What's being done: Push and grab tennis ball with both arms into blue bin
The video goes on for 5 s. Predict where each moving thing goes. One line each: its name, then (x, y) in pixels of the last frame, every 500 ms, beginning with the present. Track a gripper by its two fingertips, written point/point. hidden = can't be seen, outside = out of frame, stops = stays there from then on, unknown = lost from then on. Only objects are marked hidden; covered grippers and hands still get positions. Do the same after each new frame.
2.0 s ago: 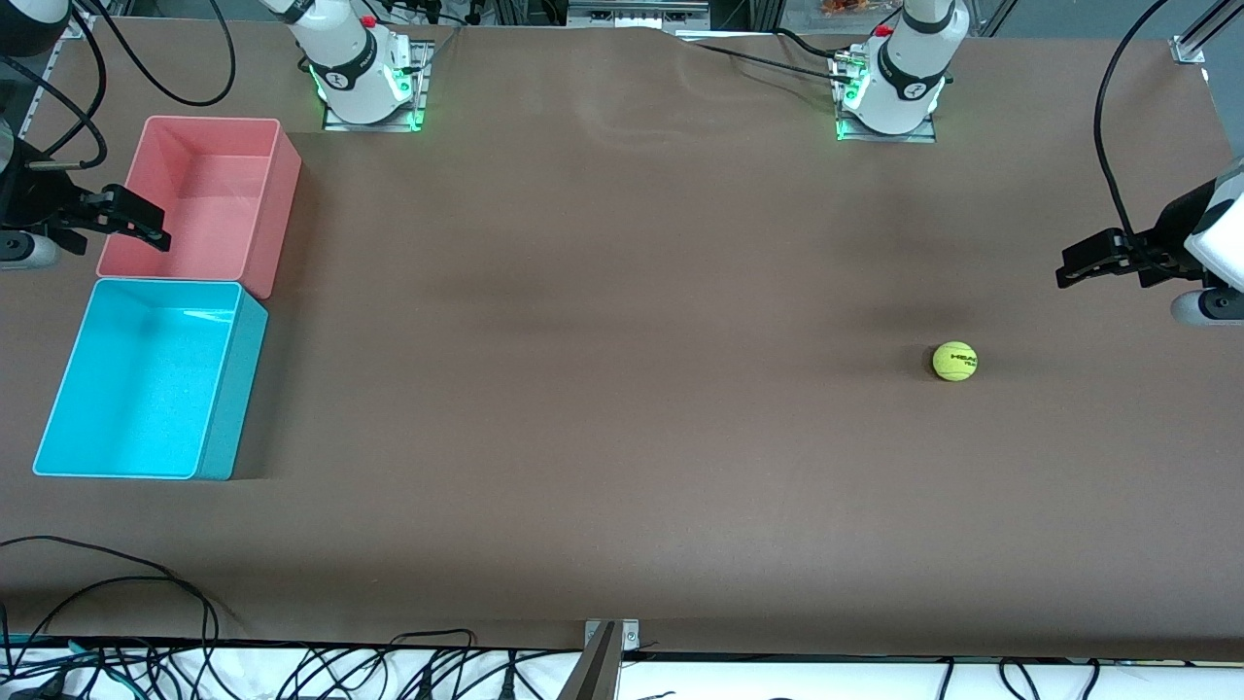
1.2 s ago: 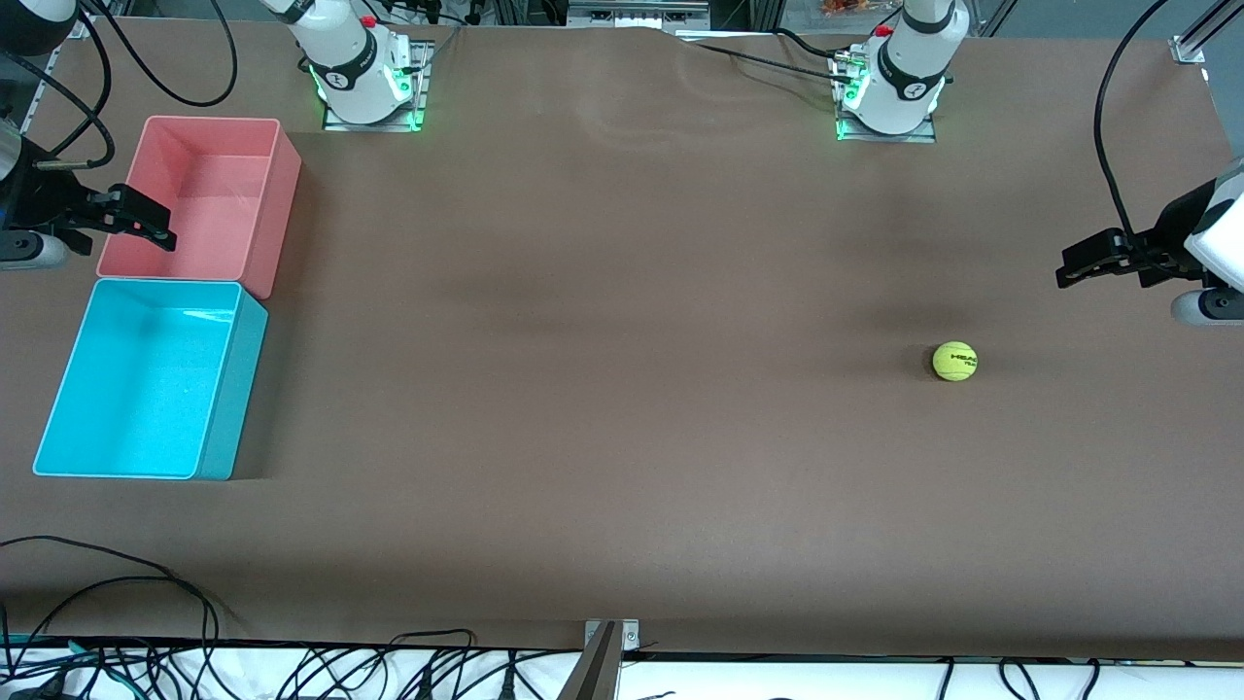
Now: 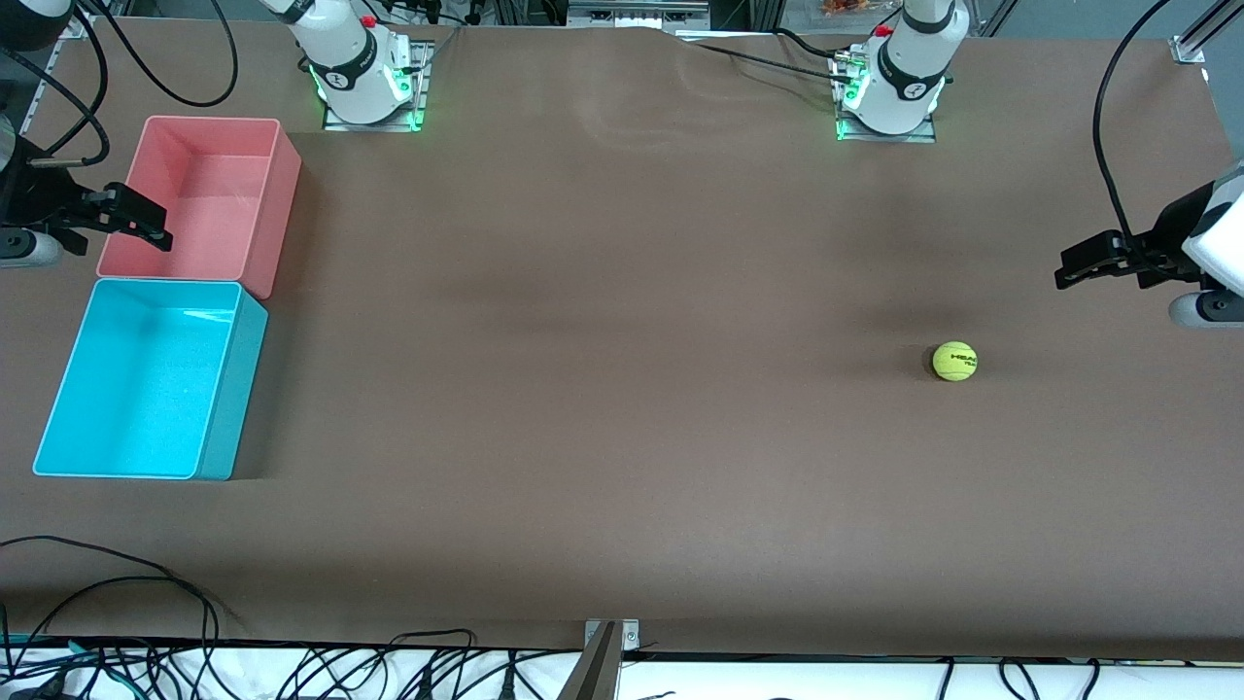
robot's left gripper: (1060, 280)/(1136, 280) (1063, 287)/(1121, 286) (1088, 289)/(1089, 289) (1098, 291)/(1098, 291) (1136, 329)/(1136, 328) (1078, 373)/(1078, 372) (1035, 367)/(1035, 367) (1006, 359)/(1006, 359) (992, 358)/(991, 358) (1033, 352)/(1032, 352) (1048, 351)/(1048, 351)

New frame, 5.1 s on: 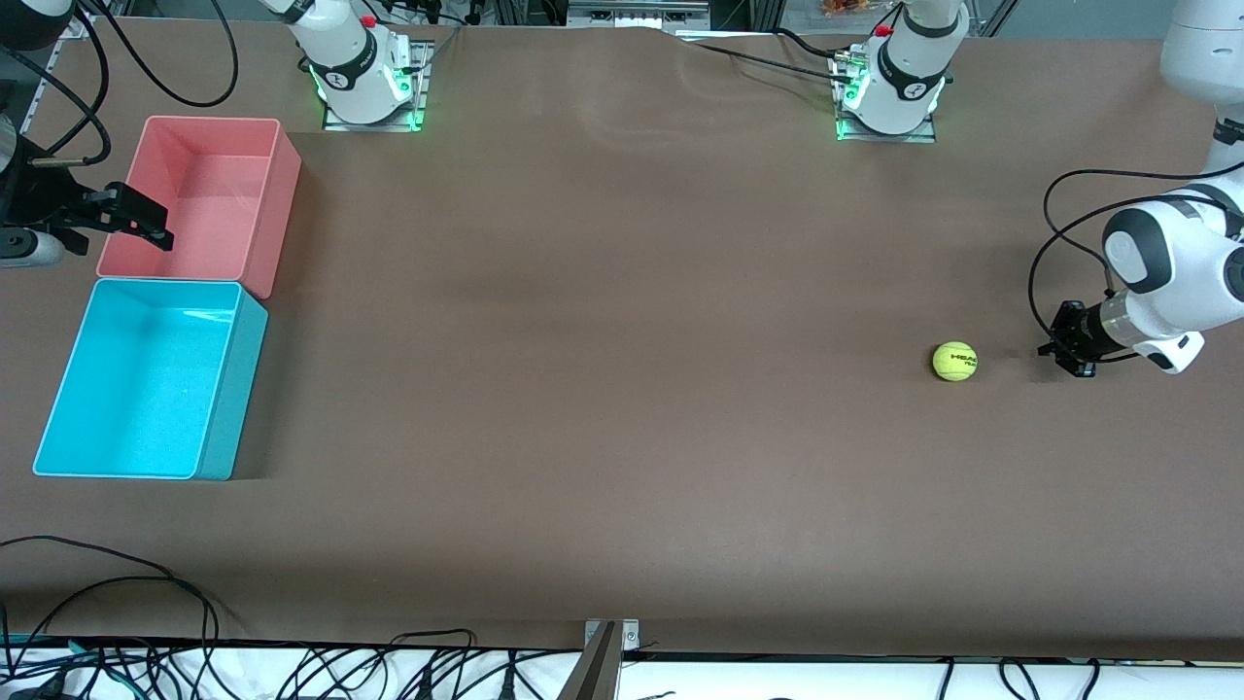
yellow tennis ball: (954, 362) (864, 369) (751, 382) (633, 402) (535, 424) (458, 450) (402, 478) (360, 506) (343, 519) stops
robot's left gripper: (1040, 354)/(1040, 353) (920, 362)/(920, 361) (933, 363)/(933, 363) (992, 370)/(992, 368) (1057, 396)/(1059, 363) (1114, 408)/(1138, 351) (1128, 369)/(1187, 336) (1132, 320)/(1212, 319) (1104, 307)/(1185, 317) stops
robot's right gripper: (89, 248)/(166, 243) (89, 248)/(166, 243) (89, 248)/(166, 243) (101, 245)/(177, 240) (193, 281)/(262, 269) (240, 349)/(303, 336) (272, 402)/(330, 390) (302, 452)/(358, 437) (302, 502)/(358, 483) (305, 542)/(362, 523) (334, 545)/(370, 533)

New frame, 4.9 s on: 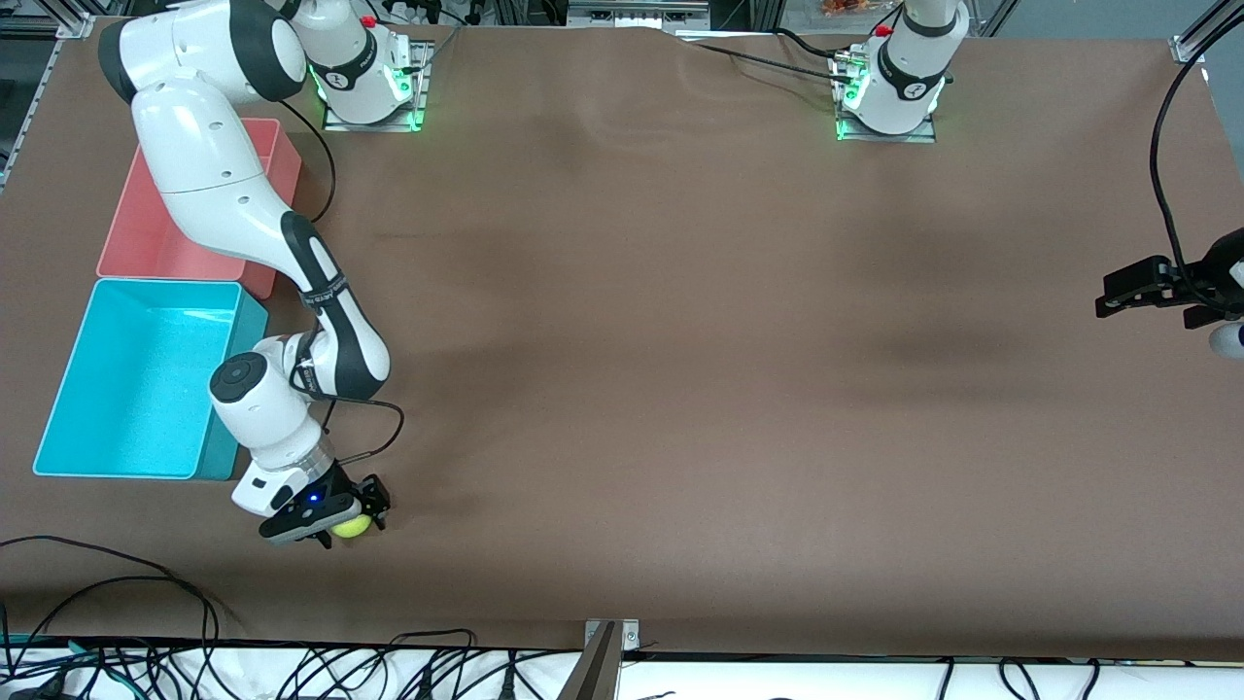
yellow tennis ball: (350, 517) (338, 492) (322, 445) (314, 419) (311, 406) (310, 410) (309, 413) (308, 414) (295, 416) (222, 387) (175, 334)
robot's right gripper: (332, 545)/(373, 530) (348, 542)/(358, 538) (337, 540)/(358, 532) (285, 484)/(338, 464) (279, 422)/(329, 405) (278, 416)/(328, 395) (279, 420)/(328, 399) (288, 423)/(329, 406) (278, 425)/(313, 410) (205, 391)/(242, 374) (160, 339)/(194, 323)

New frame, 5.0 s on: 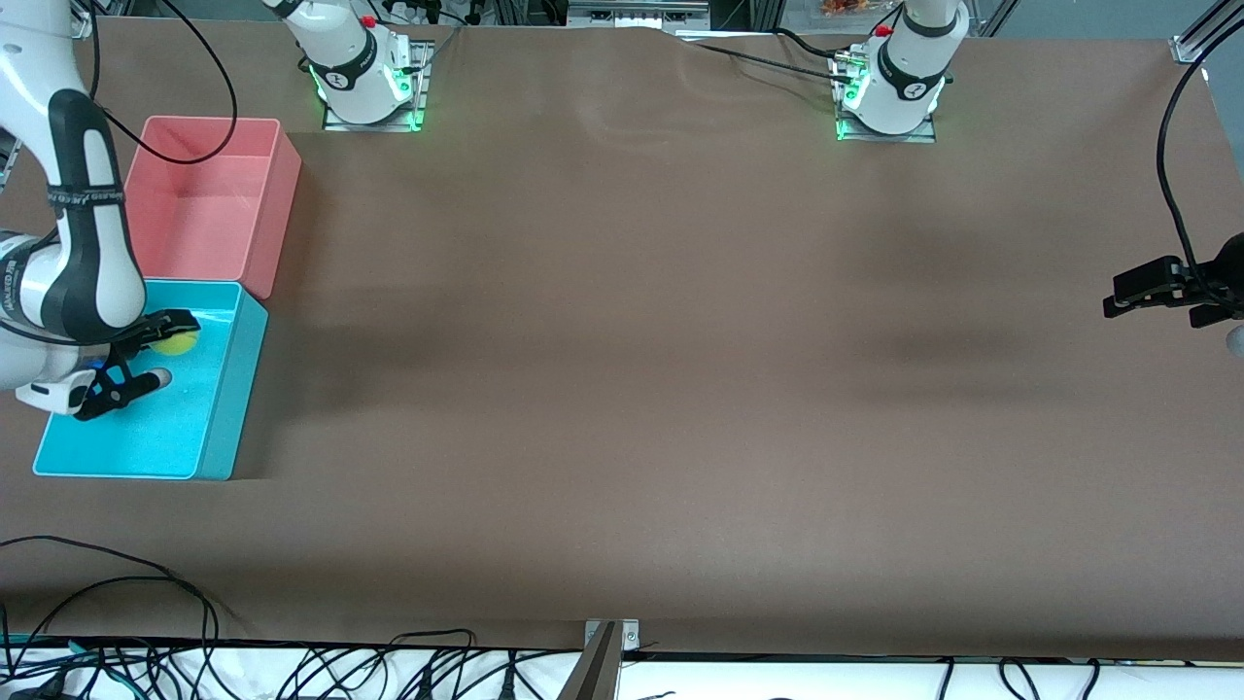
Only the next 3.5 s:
yellow tennis ball: (175, 334) (190, 341) (205, 346) stops
robot's left gripper: (1110, 307)/(1190, 317) (1108, 307)/(1187, 316) (1102, 304)/(1181, 314) (1097, 303)/(1177, 314) (1083, 265)/(1163, 276) (1063, 260)/(1141, 272) stops
robot's right gripper: (160, 339)/(194, 323) (177, 346)/(208, 332) (161, 355)/(207, 335) (119, 340)/(175, 324) (96, 330)/(168, 320) (84, 301)/(162, 303) (91, 249)/(167, 252) (95, 230)/(169, 234)

